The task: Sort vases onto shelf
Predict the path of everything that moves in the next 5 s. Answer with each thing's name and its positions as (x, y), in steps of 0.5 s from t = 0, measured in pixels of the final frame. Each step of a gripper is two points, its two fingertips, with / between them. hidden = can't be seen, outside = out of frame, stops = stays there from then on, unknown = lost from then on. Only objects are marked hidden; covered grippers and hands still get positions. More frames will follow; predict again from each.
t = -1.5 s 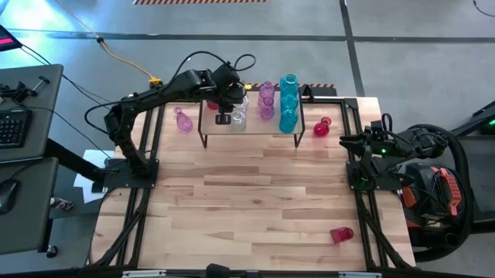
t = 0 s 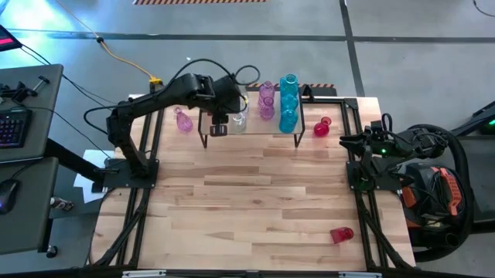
robot's left gripper: (227, 112)/(227, 117) (227, 121)/(228, 126) (232, 120)/(232, 126) (233, 120)/(233, 125) (226, 116)/(226, 121) (205, 109)/(207, 115) (182, 125)/(183, 130) (181, 145)/(181, 150) (181, 144)/(181, 149) stops
robot's right gripper: (339, 143)/(339, 139) (339, 143)/(339, 139) (339, 143)/(339, 139) (339, 143)/(339, 139) (339, 143)/(339, 139) (339, 143)/(339, 139) (339, 143)/(339, 139) (339, 143)/(339, 139) (339, 143)/(339, 139) (339, 143)/(339, 142) (342, 185)/(341, 185)

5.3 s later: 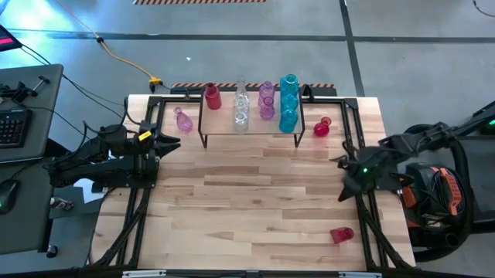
red square glass vase: (342, 235) (342, 235) (342, 235) (342, 235) (342, 235) (342, 235) (342, 235) (340, 235) (322, 227) (292, 211) (262, 191)
robot's left gripper: (181, 141)/(181, 145) (181, 141)/(181, 145) (180, 137)/(181, 142) (179, 133)/(180, 137) (178, 131)/(180, 134) (178, 131)/(180, 134) (178, 131)/(180, 134) (178, 130)/(180, 134) (178, 129)/(179, 133) (187, 139)/(187, 144) (198, 149)/(198, 154)
robot's right gripper: (340, 202)/(342, 201) (337, 205)/(341, 203) (348, 214)/(354, 210) (351, 221)/(357, 218) (355, 227)/(361, 225) (350, 231)/(357, 228) (350, 236)/(355, 233) (352, 236)/(352, 236) (336, 230)/(336, 230) (296, 210)/(296, 210) (266, 187)/(266, 187)

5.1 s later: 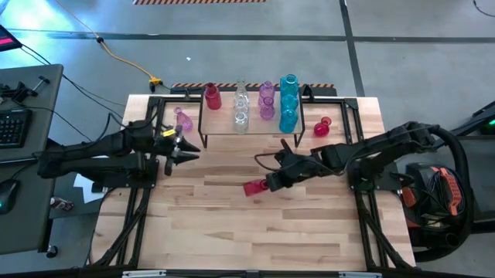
red square glass vase: (256, 187) (248, 186) (244, 187) (239, 188) (232, 191) (231, 193) (231, 193) (230, 193) (230, 190) (230, 188) (230, 186)
robot's left gripper: (200, 152)/(199, 157) (214, 149)/(213, 154) (222, 166)/(218, 172) (233, 171)/(230, 179) (236, 183)/(233, 191) (235, 187)/(232, 194) (235, 186)/(232, 193) (235, 185)/(233, 192) (236, 181)/(235, 188) (237, 178)/(235, 186) (238, 174)/(235, 187)
robot's right gripper: (265, 185)/(265, 185) (256, 182)/(256, 182) (253, 183)/(253, 183) (245, 184)/(245, 184) (237, 186)/(237, 186) (236, 185)/(236, 185) (237, 184)/(237, 184) stops

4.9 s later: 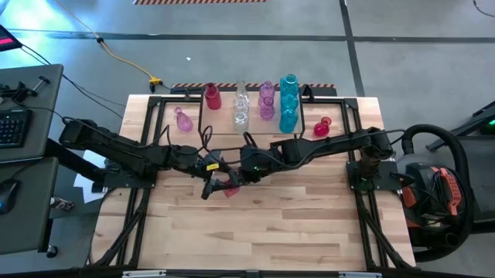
red square glass vase: (230, 186) (228, 185) (227, 183) (227, 182) (227, 181) (228, 185) (227, 185) (226, 184) (225, 184) (210, 157) (205, 133)
robot's left gripper: (238, 174)/(235, 187) (238, 174)/(235, 187) (238, 174)/(236, 186) (238, 173)/(236, 186) (238, 172)/(237, 184) (238, 175)/(237, 181) (238, 175)/(237, 181) (238, 175)/(237, 181) (234, 174)/(233, 180) (212, 144)/(212, 150) (207, 122)/(209, 128)
robot's right gripper: (236, 181)/(236, 181) (234, 179)/(234, 179) (233, 178)/(233, 178) (233, 177)/(233, 177) (233, 176)/(233, 176) (233, 175)/(234, 175) (233, 175)/(234, 175) (230, 176)/(235, 174) (232, 172)/(236, 170) (232, 168)/(236, 166) (232, 158)/(236, 155)

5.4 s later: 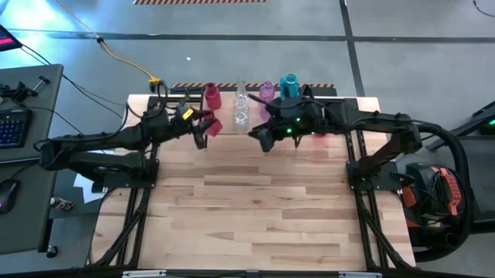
red square glass vase: (211, 124) (213, 118) (214, 115) stops
robot's left gripper: (214, 112)/(217, 118) (217, 105)/(221, 110) (215, 100)/(219, 105) stops
robot's right gripper: (249, 135)/(252, 132) (259, 133)/(263, 130) (275, 124)/(279, 120) (309, 112)/(313, 108) (326, 114)/(329, 109) (314, 143)/(315, 138) (312, 151)/(313, 146) stops

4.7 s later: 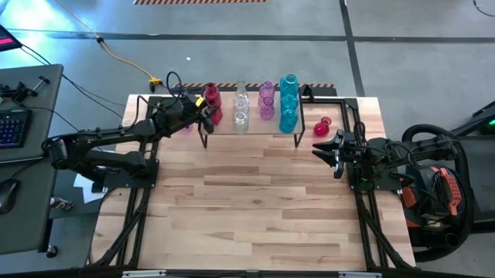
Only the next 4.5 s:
robot's left gripper: (215, 101)/(219, 105) (214, 100)/(219, 105) (214, 101)/(220, 106) (214, 100)/(220, 106) (214, 99)/(220, 105) (211, 95)/(217, 102) (200, 94)/(206, 101) (183, 98)/(190, 105) (172, 108)/(179, 113) (175, 113)/(182, 118)

